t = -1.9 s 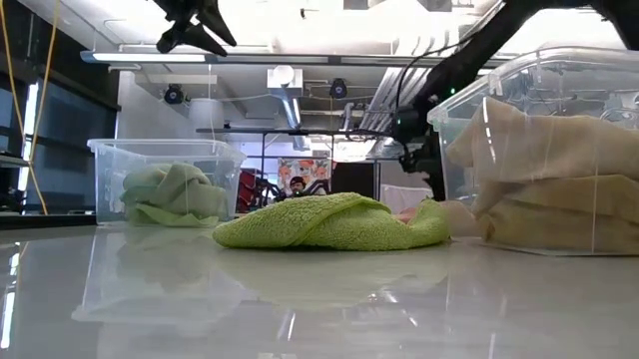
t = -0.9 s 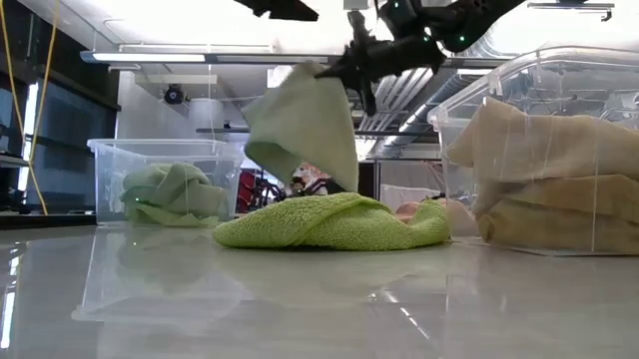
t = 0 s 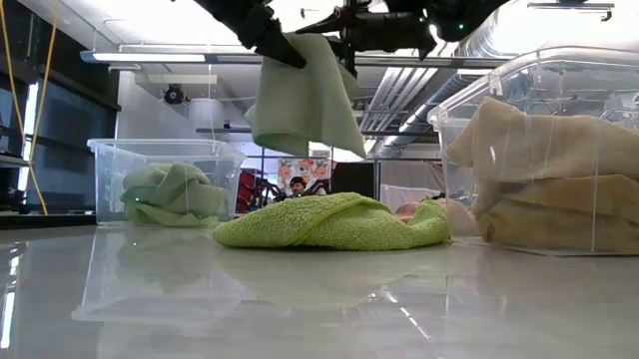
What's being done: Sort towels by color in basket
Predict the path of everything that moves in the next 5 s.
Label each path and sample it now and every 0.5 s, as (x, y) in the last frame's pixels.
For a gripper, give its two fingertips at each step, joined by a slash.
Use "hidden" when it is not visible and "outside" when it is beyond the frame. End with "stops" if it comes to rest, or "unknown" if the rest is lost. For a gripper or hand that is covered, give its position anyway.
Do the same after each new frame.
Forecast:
pale green towel: (305, 98) (243, 111) (182, 125) (162, 128) (170, 123) (170, 130) (166, 147) (169, 153) (167, 157) (167, 164) (166, 171)
robot's left gripper: (304, 65)/(305, 66) (253, 66)/(253, 66) (184, 67)/(184, 68) (192, 123)/(192, 125) (186, 110)/(191, 109) (177, 99)/(186, 95) (190, 121)/(191, 122) (174, 118)/(179, 118) (173, 159)/(177, 156) (169, 145)/(170, 145) (164, 146)/(166, 145)
robot's right gripper: (295, 32)/(295, 33) (311, 33)/(312, 41) (327, 20)/(327, 27) (328, 43)/(330, 50) (320, 31)/(321, 39) (322, 45)/(324, 52) stops

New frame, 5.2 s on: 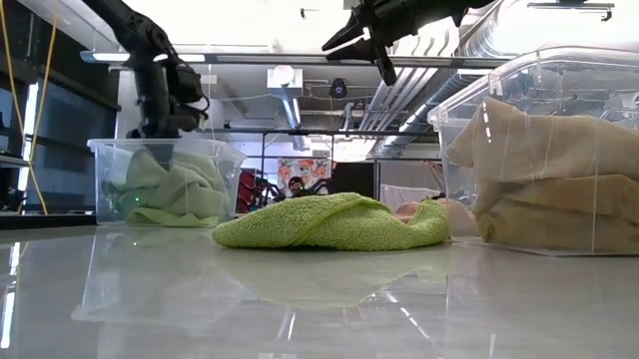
pink towel: (432, 217) (432, 217) (432, 217) (432, 217) (432, 217) (432, 219) (423, 212) (409, 156) (464, 72) (551, 71) (557, 112)
robot's left gripper: (166, 172)/(166, 172) (177, 142)/(179, 142) (190, 156)/(192, 156) (181, 164)/(181, 164) (194, 87)/(194, 87) (211, 60)/(211, 60) (213, 56)/(213, 56) (218, 46)/(218, 45) (222, 36)/(222, 36) (230, 34)/(230, 34) (246, 30)/(247, 30)
robot's right gripper: (322, 49)/(325, 56) (322, 50)/(325, 57) (323, 54)/(326, 61) (324, 55)/(327, 62) (370, 113)/(377, 120) (418, 205)/(442, 203) (421, 237)/(429, 236) (392, 123)/(394, 124) outside (582, 38)/(580, 41) (608, 121)/(606, 130)

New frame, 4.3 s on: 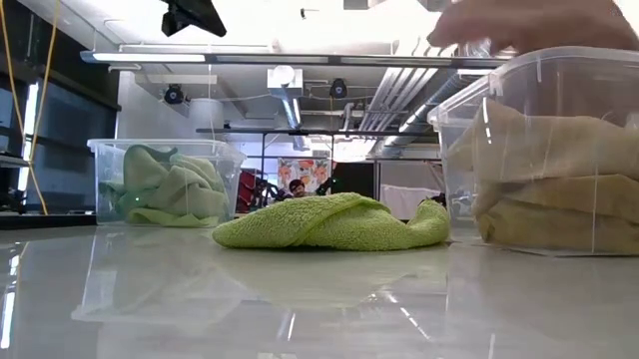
pink towel: (547, 43) (557, 113) (557, 111) (557, 115) (557, 123) (557, 132) stops
lime green towel: (332, 223) (332, 223) (332, 223) (332, 223) (332, 223) (332, 223) (330, 225) (327, 226) (295, 172) (174, 85) (166, 136)
robot's left gripper: (225, 36)/(225, 36) (240, 31)/(240, 30) (252, 40)/(252, 40) (262, 55)/(262, 54) (270, 66)/(270, 66) (285, 110)/(285, 110) (382, 192)/(382, 186) (363, 259)/(362, 258) (312, 130)/(312, 130) (190, 49)/(191, 49) (168, 120)/(169, 120)
robot's right gripper: outside (595, 132)/(594, 134) (586, 47)/(588, 69) (540, 95)/(543, 104) (560, 193)/(561, 194) (512, 84)/(516, 90) (436, 26)/(440, 32) (435, 30)/(439, 35) (432, 48)/(436, 52) (414, 70)/(418, 74) (398, 59)/(402, 63)

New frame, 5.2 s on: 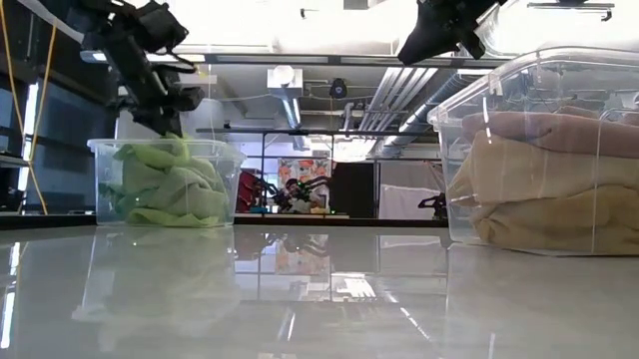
robot's left gripper: (175, 137)/(181, 137) (179, 101)/(194, 95) (165, 170)/(176, 168) (184, 116)/(193, 112) (167, 150)/(178, 150) (160, 157)/(170, 156) (176, 84)/(185, 79) (180, 79)/(189, 74) (184, 90)/(193, 86) stops
robot's right gripper: (398, 59)/(402, 63) (398, 60)/(402, 63) (398, 60)/(402, 63) (398, 60)/(402, 63) (400, 63)/(404, 67) (403, 55)/(407, 59) outside (560, 7)/(555, 18) outside (538, 12)/(529, 19) (539, 24)/(529, 31)

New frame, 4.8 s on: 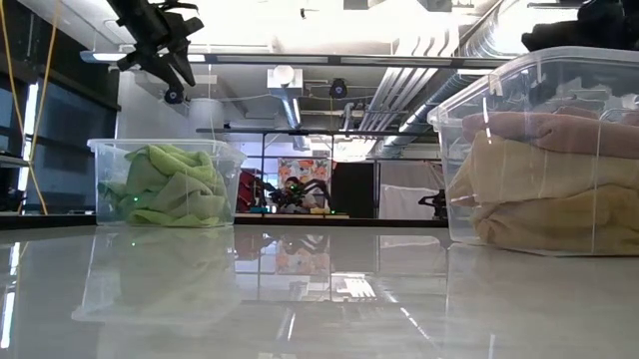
robot's left gripper: (184, 90)/(193, 86) (184, 90)/(193, 86) (199, 73)/(206, 69) (242, 9)/outside (243, 4)/outside outside outside (159, 27)/(150, 10) (162, 89)/(153, 77) (158, 85)/(147, 74) (158, 86)/(148, 75)
robot's right gripper: (529, 31)/(521, 38) (536, 42)/(527, 49) (536, 71)/(527, 76) stops

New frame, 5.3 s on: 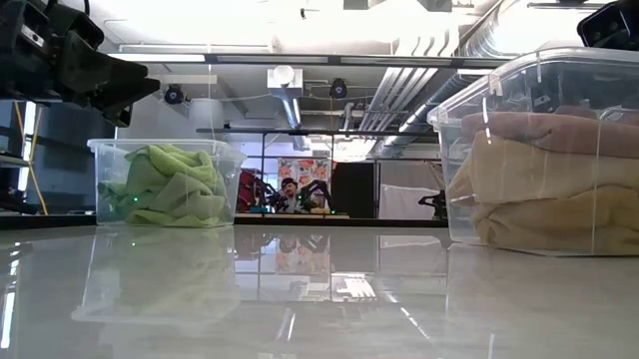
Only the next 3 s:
robot's left gripper: (158, 86)/(148, 75) (158, 86)/(148, 75) (148, 77)/(134, 65) stops

